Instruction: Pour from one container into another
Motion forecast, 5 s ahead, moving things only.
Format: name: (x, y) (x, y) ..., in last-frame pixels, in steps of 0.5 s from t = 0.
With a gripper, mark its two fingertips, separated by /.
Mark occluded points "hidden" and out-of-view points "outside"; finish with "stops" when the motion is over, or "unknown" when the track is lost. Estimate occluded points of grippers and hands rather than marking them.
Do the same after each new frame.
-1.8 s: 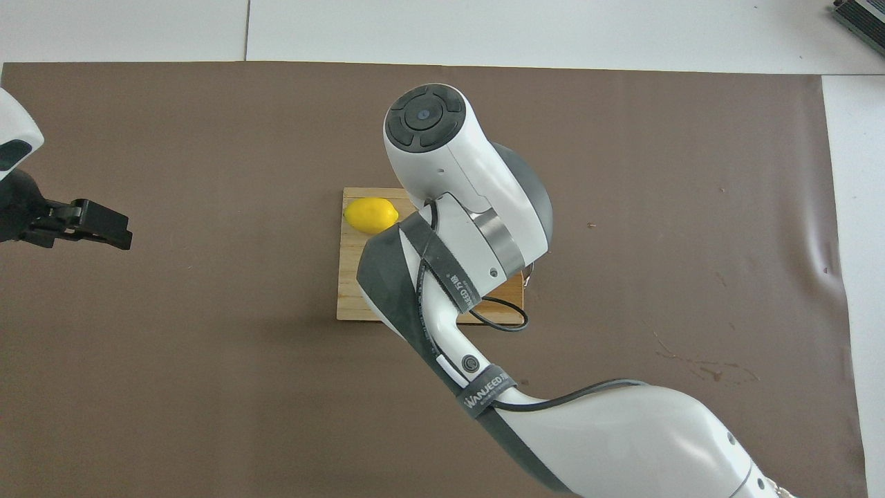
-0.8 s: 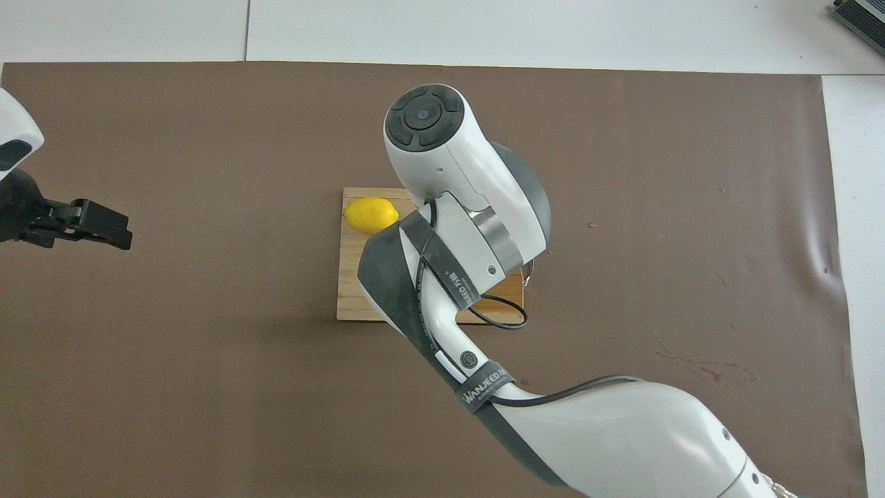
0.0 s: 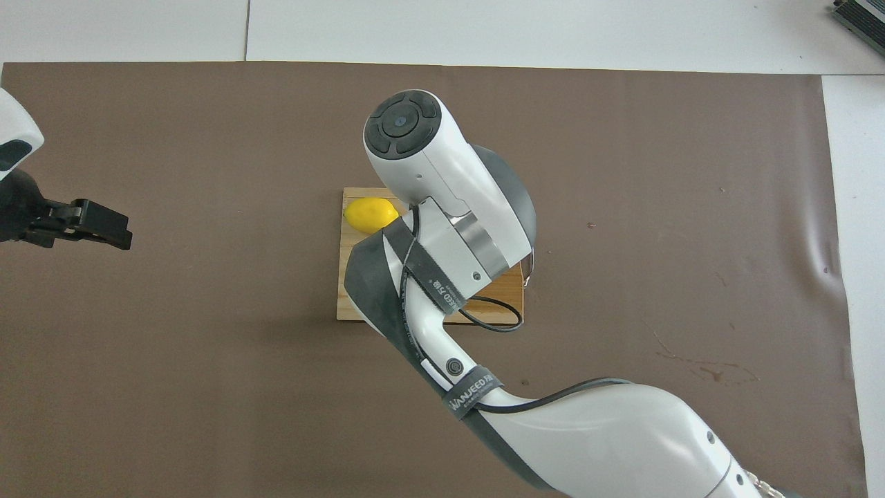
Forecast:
small clear glass: hidden hidden hidden hidden hidden hidden (654, 147) (698, 187) (689, 228) (680, 235) (674, 237)
robot's right gripper: (469, 220)/(463, 248) (470, 218)/(463, 246) (469, 217)/(462, 245) (462, 213)/(454, 241) (460, 197)/(451, 225) (543, 150)/(537, 178) (654, 138)/(654, 164) (696, 176)/(699, 202) (673, 221)/(674, 247) (669, 218)/(668, 243) (662, 223)/(662, 247)

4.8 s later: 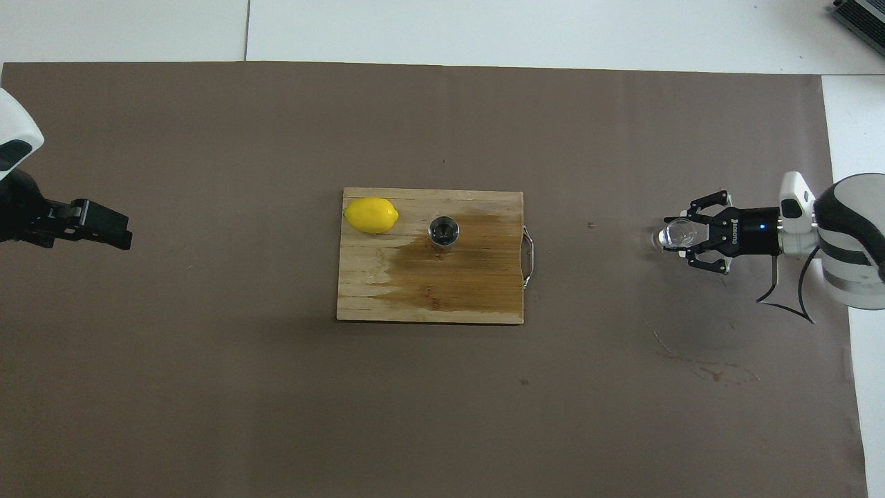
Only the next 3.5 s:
robot's left gripper: (122, 240)/(49, 239) (122, 240)/(49, 239) (122, 239)/(49, 238) (118, 233)/(45, 232) (114, 222)/(39, 227) (109, 195)/(33, 199) stops
robot's right gripper: (665, 221)/(664, 246) (660, 225)/(660, 249) (671, 208)/(669, 256) (692, 175)/(677, 225) (746, 164)/(707, 199) (776, 182)/(712, 189) (863, 215)/(788, 210) (884, 232)/(804, 228)

